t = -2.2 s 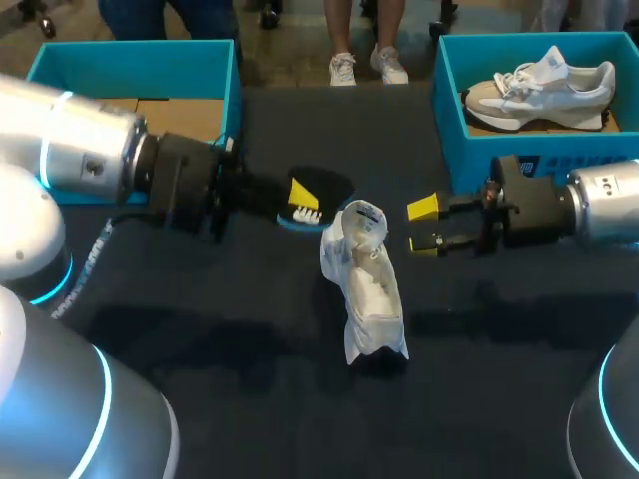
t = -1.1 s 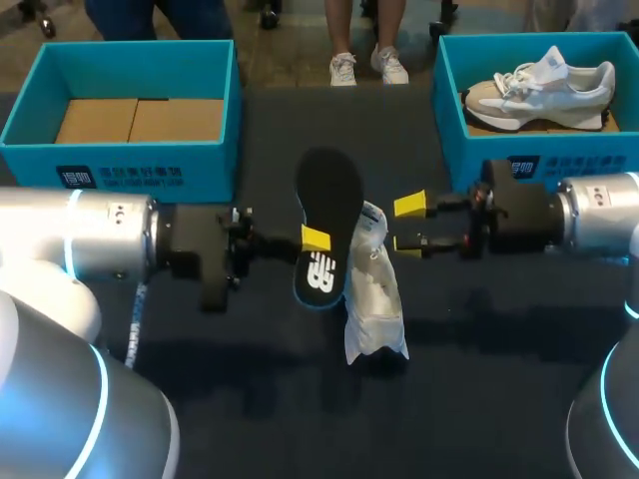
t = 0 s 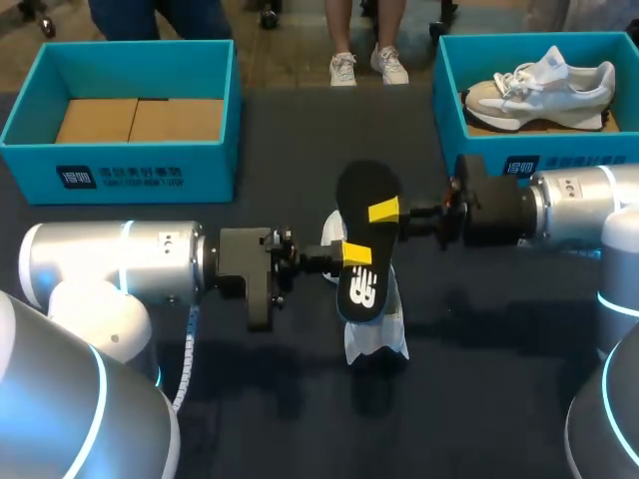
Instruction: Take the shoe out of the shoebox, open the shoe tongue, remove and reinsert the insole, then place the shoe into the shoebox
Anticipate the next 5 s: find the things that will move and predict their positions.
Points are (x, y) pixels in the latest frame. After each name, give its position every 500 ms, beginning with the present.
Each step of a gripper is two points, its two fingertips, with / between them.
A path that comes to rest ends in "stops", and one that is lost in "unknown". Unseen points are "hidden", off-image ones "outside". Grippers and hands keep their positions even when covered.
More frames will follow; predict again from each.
black insole: (366, 241) (369, 231) (376, 238) (376, 242) (372, 252) (367, 257) (364, 263) (361, 263) stops
robot's left gripper: (370, 259)/(370, 259) (371, 258)/(370, 263) (344, 231)/(334, 260) (307, 217)/(292, 249) (308, 192)/(280, 229) (325, 184)/(279, 223) (345, 180)/(285, 206) (371, 181)/(304, 193) (383, 185)/(314, 189) (388, 180)/(319, 186) (382, 172)/(317, 190)
robot's right gripper: (369, 217)/(369, 228) (369, 223)/(369, 224) (376, 230)/(376, 232) (377, 232)/(377, 233) (373, 244)/(373, 246) (368, 248)/(368, 250) (365, 254)/(365, 255) (361, 254)/(361, 255) (361, 253)/(361, 255) (360, 250)/(360, 252) (363, 248)/(363, 249)

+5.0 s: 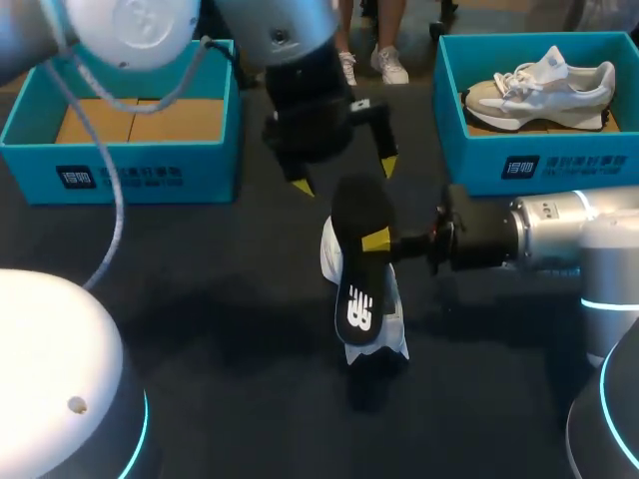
black insole: (361, 258) (365, 253) (364, 250) (367, 250) (366, 250) (363, 251) (356, 253) (340, 258) (338, 259) stops
robot's left gripper: (382, 172)/(317, 190) (356, 170)/(296, 198) (343, 186)/(292, 219) (334, 187)/(296, 224) (323, 188)/(302, 228) (317, 195)/(314, 234) (317, 203)/(320, 240) (333, 203)/(337, 240) (341, 216)/(343, 233) (344, 226)/(344, 232) (345, 232)/(345, 234)
robot's right gripper: (363, 248)/(363, 249) (367, 242)/(367, 243) (365, 239)/(365, 240) (369, 239)/(369, 241) (367, 239)/(367, 241) (364, 239)/(364, 240) (357, 242)/(357, 244) (341, 246)/(341, 247) (338, 246)/(338, 248) (337, 247)/(338, 248) (343, 245)/(345, 256)

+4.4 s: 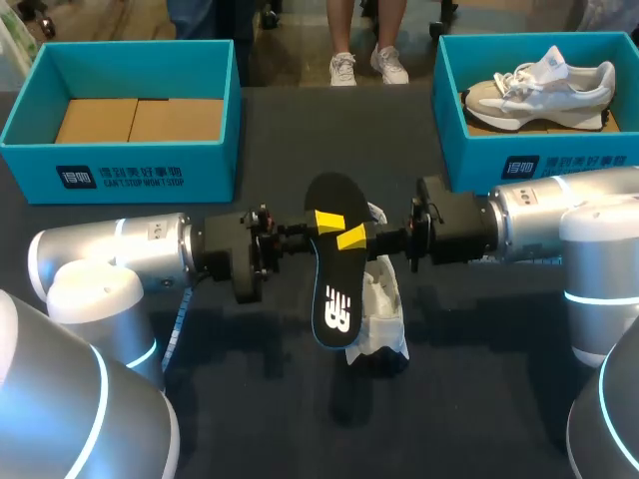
black insole: (337, 259) (336, 262) (333, 266) (331, 270) (331, 270) (332, 270) (331, 271) (330, 273) (321, 269) (319, 267) (324, 272)
robot's left gripper: (344, 225)/(344, 233) (345, 231)/(345, 233) (341, 237)/(341, 239) (340, 244)/(340, 246) (340, 244)/(340, 246) (340, 244)/(340, 246) (340, 244)/(340, 246) (341, 251)/(341, 253) (335, 258)/(335, 260) (336, 260)/(336, 262) (337, 264)/(337, 266)
robot's right gripper: (338, 247)/(338, 248) (340, 247)/(341, 252) (364, 240)/(373, 265) (381, 252)/(398, 255) (390, 258)/(402, 249) (396, 258)/(408, 241) (423, 267)/(429, 225) (429, 271)/(433, 224) (423, 281)/(423, 228) (414, 279)/(417, 227) (425, 289)/(422, 233)

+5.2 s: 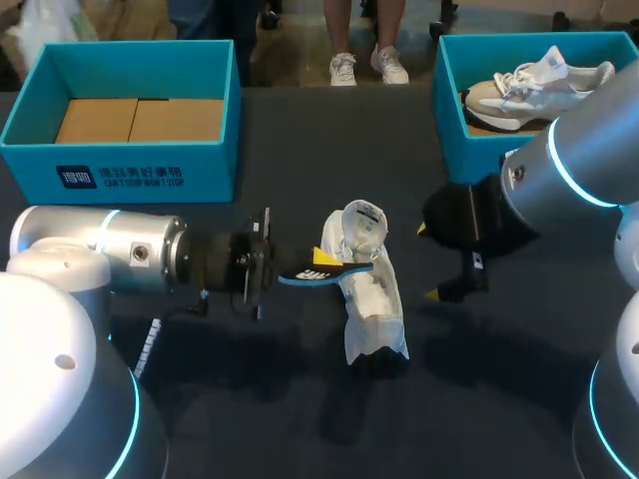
black insole: (326, 273) (338, 287) (343, 287) (349, 290) (356, 297) (362, 296) (369, 295) (376, 295) (382, 297) stops
robot's left gripper: (342, 268)/(342, 270) (354, 281)/(354, 283) (356, 280)/(356, 281) (360, 283)/(360, 285) (362, 293)/(362, 295) (369, 293)/(369, 294) (374, 294)/(374, 295) (379, 295)/(379, 297) (390, 294)/(390, 295) stops
robot's right gripper: (431, 294)/(425, 238) (432, 301)/(422, 247) (423, 305)/(411, 252) stops

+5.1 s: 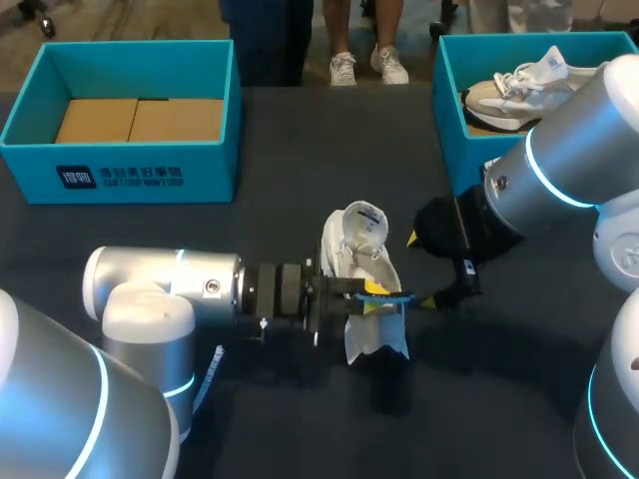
black insole: (382, 297) (377, 297) (373, 293) (374, 292) (376, 297) (377, 299) (374, 290) (374, 283) stops
robot's left gripper: (388, 298)/(388, 299) (378, 296)/(378, 297) (376, 295)/(376, 296) (377, 292)/(377, 295) (380, 281)/(379, 301) (371, 286)/(369, 303) (362, 299)/(362, 300) (364, 294)/(364, 294) (374, 286)/(371, 307) (372, 301)/(372, 302) (368, 298)/(368, 299)

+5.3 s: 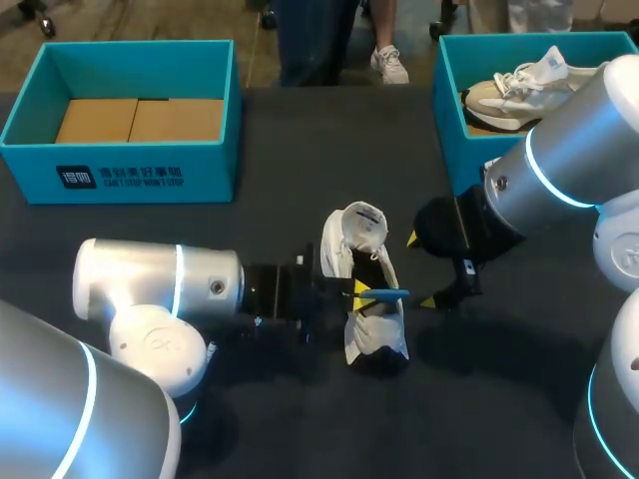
robot's left gripper: (373, 296)/(373, 297) (369, 293)/(369, 308) (370, 266)/(369, 321) (369, 276)/(367, 315) (372, 288)/(371, 306) (373, 291)/(373, 291) (367, 290)/(367, 290) (369, 296)/(368, 300) (366, 280)/(362, 309) (369, 285)/(365, 305) (370, 287)/(365, 308)

